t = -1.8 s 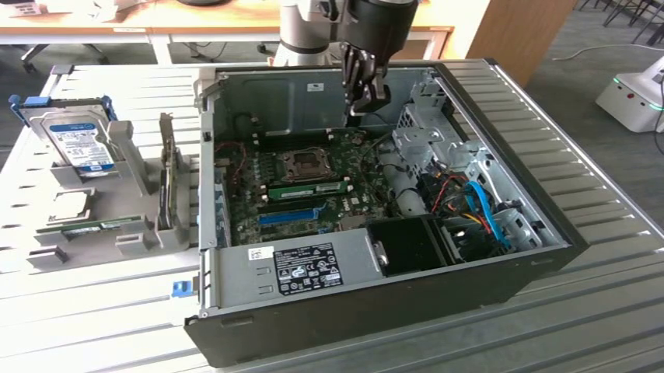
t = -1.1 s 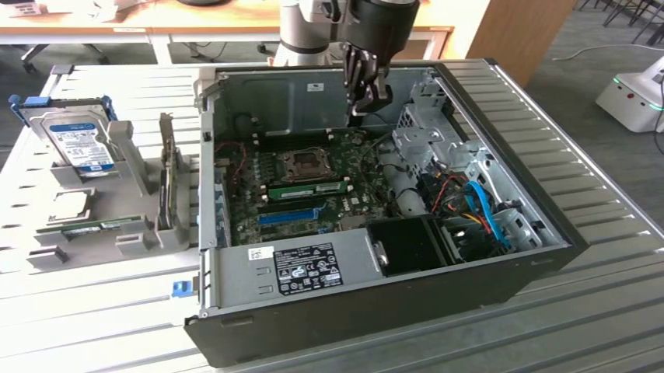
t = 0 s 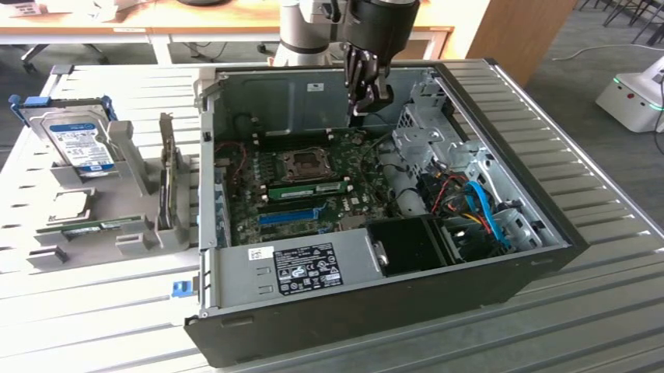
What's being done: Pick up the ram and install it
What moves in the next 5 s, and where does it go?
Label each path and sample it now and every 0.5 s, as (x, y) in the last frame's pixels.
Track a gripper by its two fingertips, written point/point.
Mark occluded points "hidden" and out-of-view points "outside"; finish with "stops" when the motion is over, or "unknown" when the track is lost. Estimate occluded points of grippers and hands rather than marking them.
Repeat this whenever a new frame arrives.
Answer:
black robot gripper: (357, 114)/(355, 110) (357, 115)/(355, 110) (356, 117)/(354, 113) (355, 121)/(353, 117) (354, 125)/(352, 121) (353, 129)/(351, 125) (352, 134)/(350, 130) (351, 139)/(349, 135) (351, 144)/(348, 140) (350, 147)/(348, 143) (349, 151)/(347, 147)

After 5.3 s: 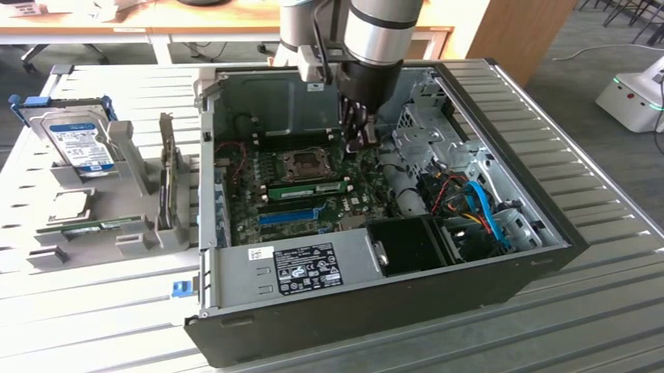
black robot gripper: (349, 152)/(347, 148) (349, 154)/(347, 150) (348, 157)/(346, 152) (348, 159)/(346, 155) (347, 162)/(345, 158) (347, 164)/(345, 160) (347, 166)/(345, 162) (347, 169)/(345, 165) (347, 171)/(345, 167) stops

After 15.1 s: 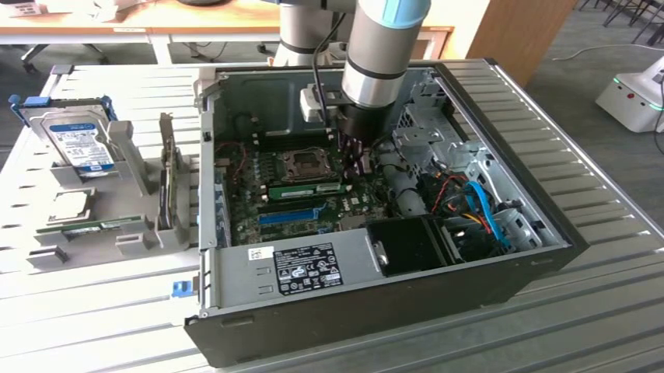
black robot gripper: (348, 181)/(347, 177) (348, 181)/(347, 177) (348, 181)/(347, 177) (348, 181)/(347, 177) (348, 177)/(347, 173) (349, 172)/(348, 168) (344, 172)/(343, 168) (340, 172)/(339, 168) (332, 172)/(331, 168) (325, 174)/(324, 170) (316, 175)/(315, 171)

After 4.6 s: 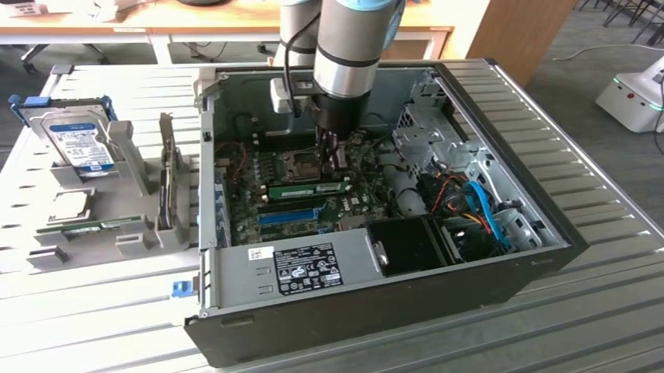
black robot gripper: (324, 174)/(323, 170) (314, 175)/(313, 171) (306, 177)/(305, 172) (302, 177)/(301, 173) (298, 178)/(297, 174) (293, 178)/(292, 174) stops

